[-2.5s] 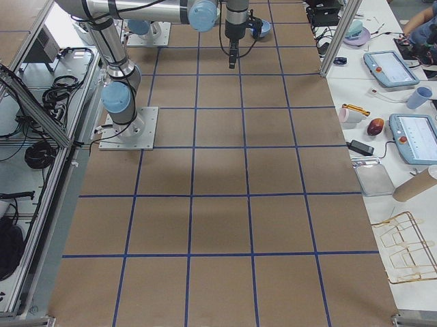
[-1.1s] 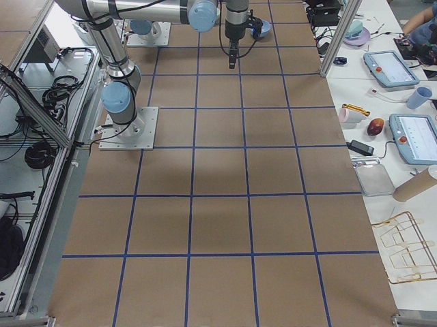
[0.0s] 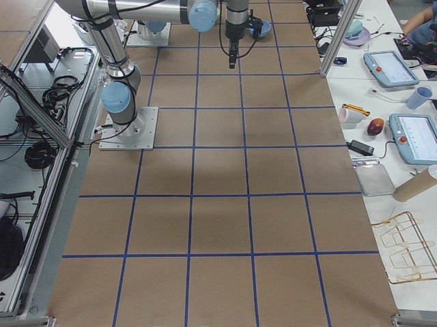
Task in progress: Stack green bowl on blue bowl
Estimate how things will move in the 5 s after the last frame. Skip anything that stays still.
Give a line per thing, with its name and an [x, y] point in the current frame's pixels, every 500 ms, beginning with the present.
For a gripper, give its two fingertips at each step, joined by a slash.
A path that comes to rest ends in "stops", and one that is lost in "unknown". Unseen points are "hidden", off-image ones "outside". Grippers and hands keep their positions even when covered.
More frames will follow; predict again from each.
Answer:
robot's left gripper: outside outside [203, 5]/[204, 9] [202, 9]/[202, 13] [202, 12]/[203, 15] [202, 14]/[203, 17] [203, 16]/[203, 17] [203, 15]/[203, 16] [207, 11]/[207, 11] outside [232, 2]/[232, 2]

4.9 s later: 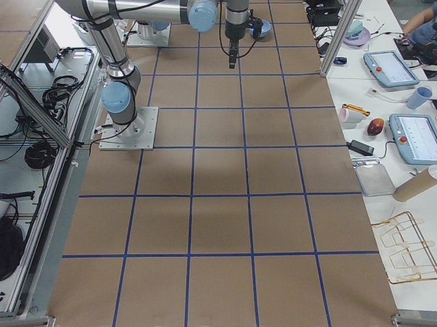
green bowl: hidden hidden [258, 8] [260, 12] [262, 16] [262, 19] [262, 22] stops
robot's left gripper: [230, 0]/[230, 0] [243, 8]/[244, 8] [251, 11]/[251, 11] [251, 15]/[252, 15] [251, 17]/[252, 18] [252, 17]/[253, 18] [252, 10]/[256, 12] outside/[250, 3] outside outside outside

